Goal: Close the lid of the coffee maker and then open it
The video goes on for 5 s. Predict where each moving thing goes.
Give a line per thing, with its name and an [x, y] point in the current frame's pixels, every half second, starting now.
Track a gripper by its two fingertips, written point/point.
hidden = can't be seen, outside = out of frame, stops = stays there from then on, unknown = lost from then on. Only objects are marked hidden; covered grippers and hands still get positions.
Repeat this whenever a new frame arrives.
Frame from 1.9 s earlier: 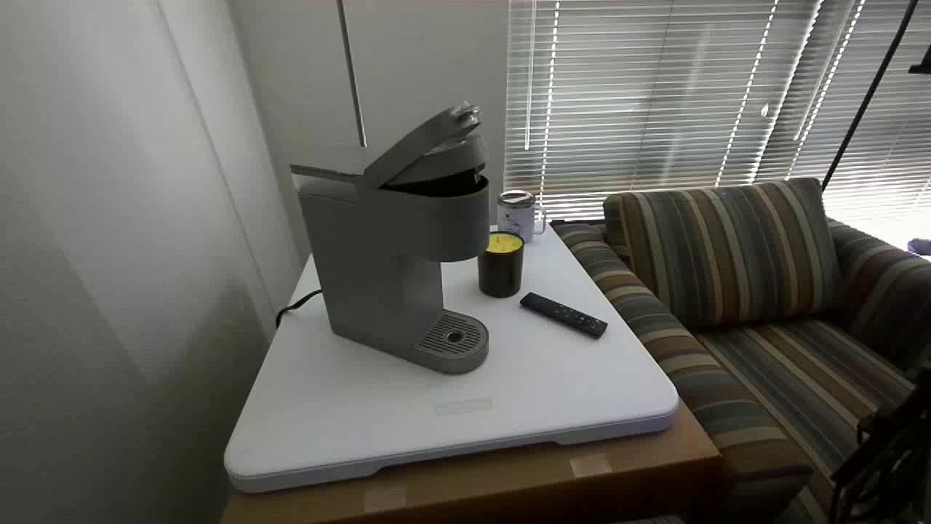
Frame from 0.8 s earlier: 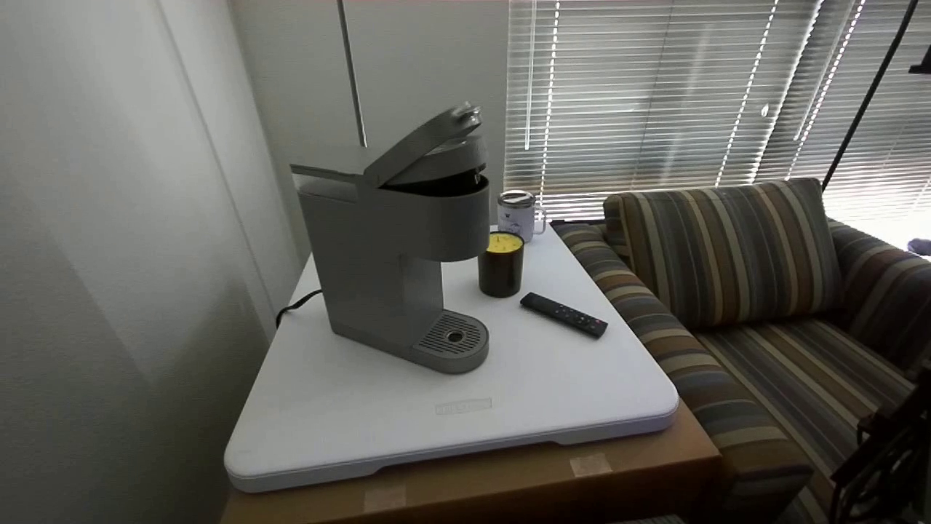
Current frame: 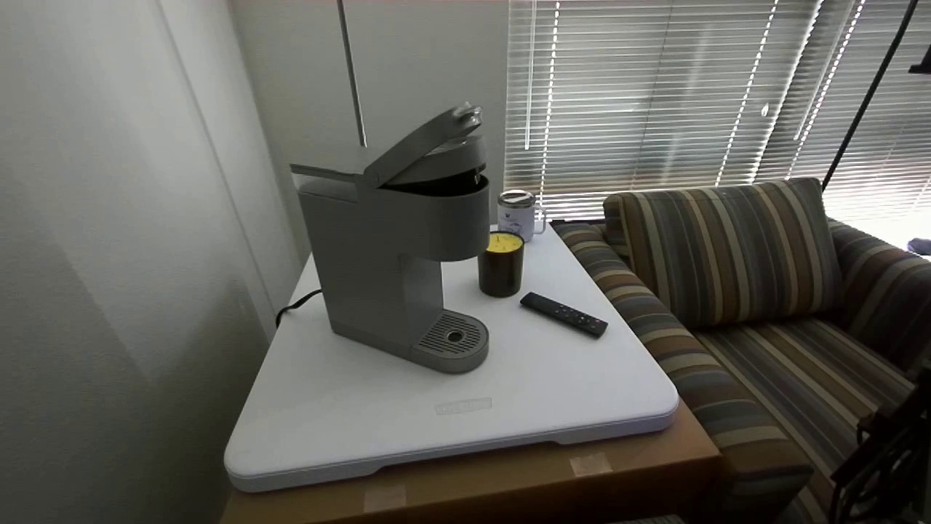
gripper: outside outside outside outside [518, 25]/[507, 25] [478, 74]/[478, 75] [462, 101]/[461, 101] [471, 102]/[471, 103] [480, 114]/[480, 115] [488, 130]/[488, 130] [491, 140]/[491, 140]

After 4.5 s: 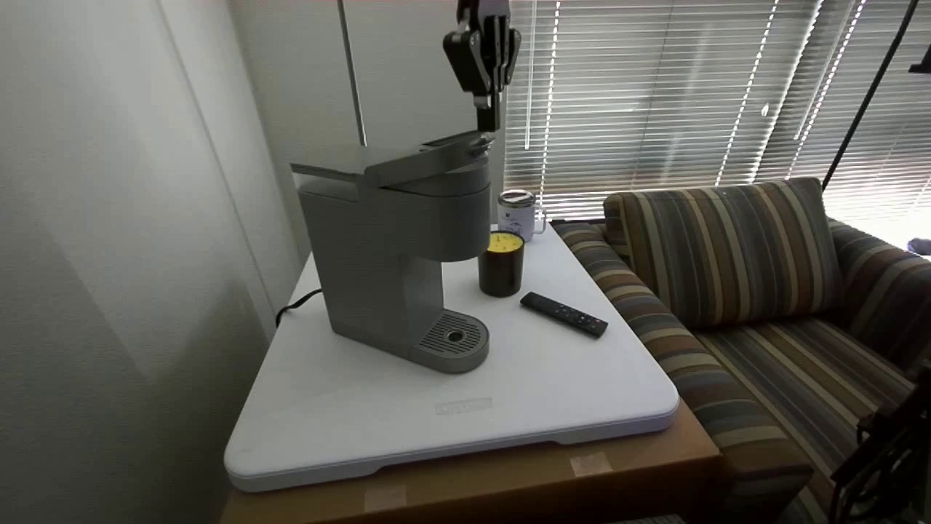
gripper: [488, 131]/[488, 131] [492, 142]/[492, 142] [513, 189]/[513, 189] [533, 220]/[533, 220] [555, 198]/[555, 198] [585, 165]/[585, 166] [583, 148]/[582, 149] [585, 154]/[584, 154] [580, 200]/[579, 201] [523, 197]/[522, 197] [498, 184]/[497, 184]

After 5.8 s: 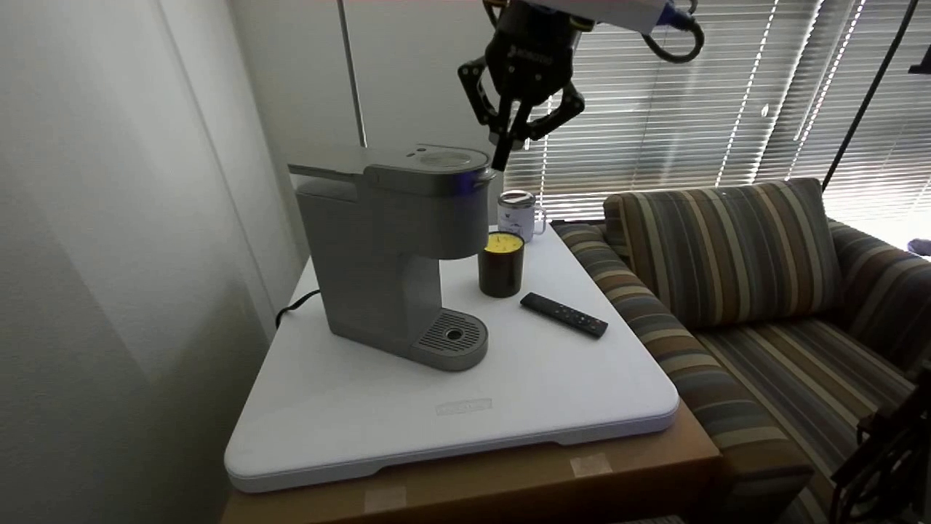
gripper: [498, 165]/[498, 165] [526, 167]/[525, 167] [555, 193]/[554, 193] [554, 202]/[554, 202] [522, 203]/[522, 203] [515, 203]/[515, 203] [516, 196]/[515, 196] [513, 190]/[512, 190] [505, 184]/[505, 184] [503, 183]/[503, 183] [501, 198]/[500, 198]

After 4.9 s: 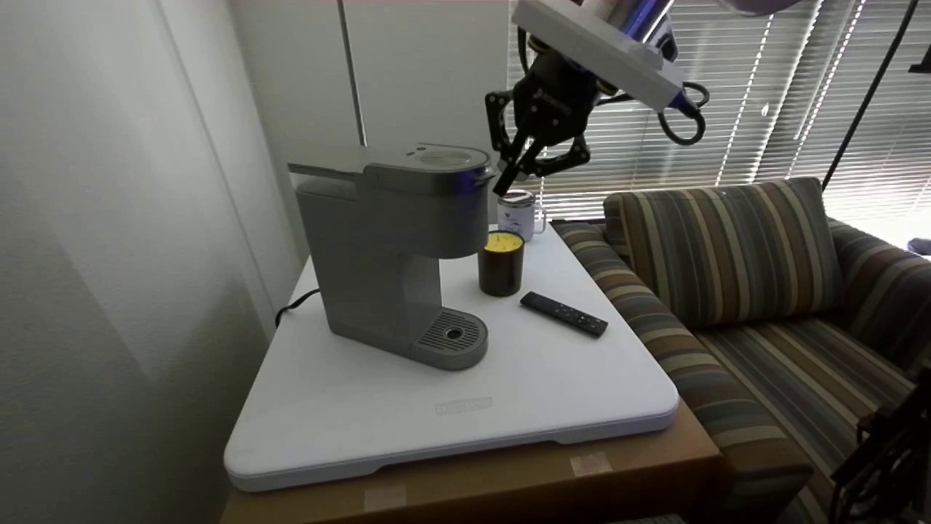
gripper: [501, 192]/[501, 192] [498, 203]/[497, 203] [495, 199]/[494, 199] [490, 189]/[489, 189] [489, 186]/[489, 185] [487, 156]/[486, 156] [484, 143]/[483, 143] [478, 133]/[478, 133] [471, 121]/[470, 121] [471, 108]/[471, 108] [456, 87]/[455, 87]

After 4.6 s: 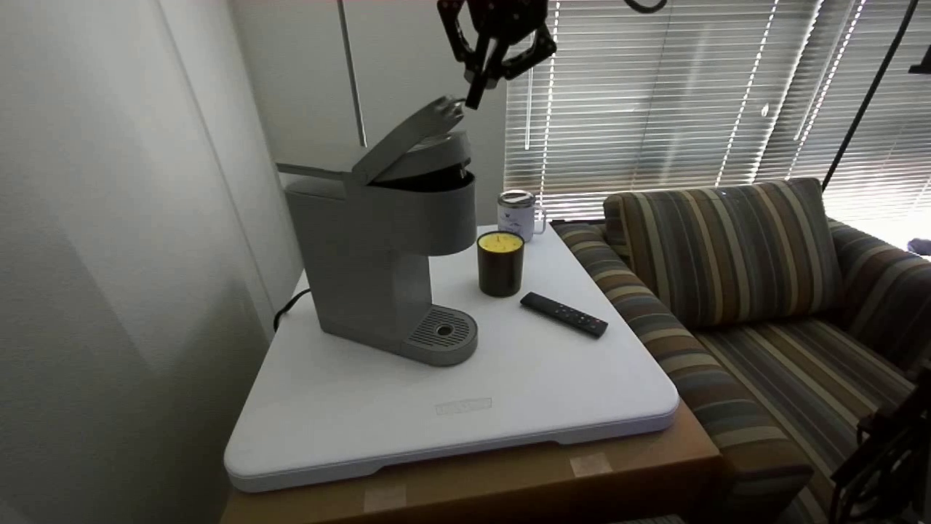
gripper: [470, 103]/[470, 103] [449, 85]/[449, 85] [448, 89]/[447, 89] [491, 97]/[491, 97] [501, 142]/[500, 141] [490, 159]/[489, 159] [473, 151]/[472, 151] [468, 144]/[467, 144] [460, 128]/[459, 127] [449, 110]/[449, 110] [442, 103]/[441, 103]

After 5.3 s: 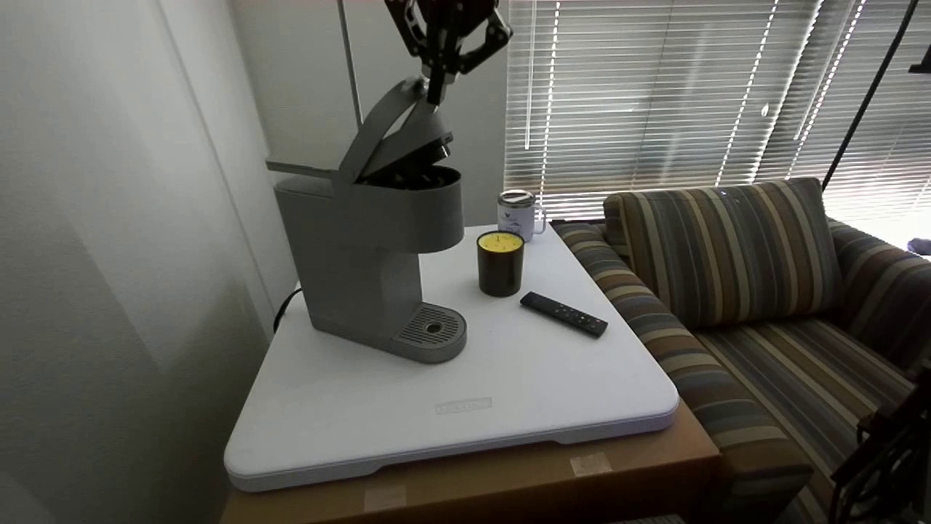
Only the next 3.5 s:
gripper: [434, 100]/[433, 100] [413, 89]/[413, 89] [398, 81]/[397, 80] [388, 79]/[387, 78] [384, 66]/[383, 66] [384, 33]/[383, 33] [411, 32]/[410, 31] [460, 32]/[425, 31]

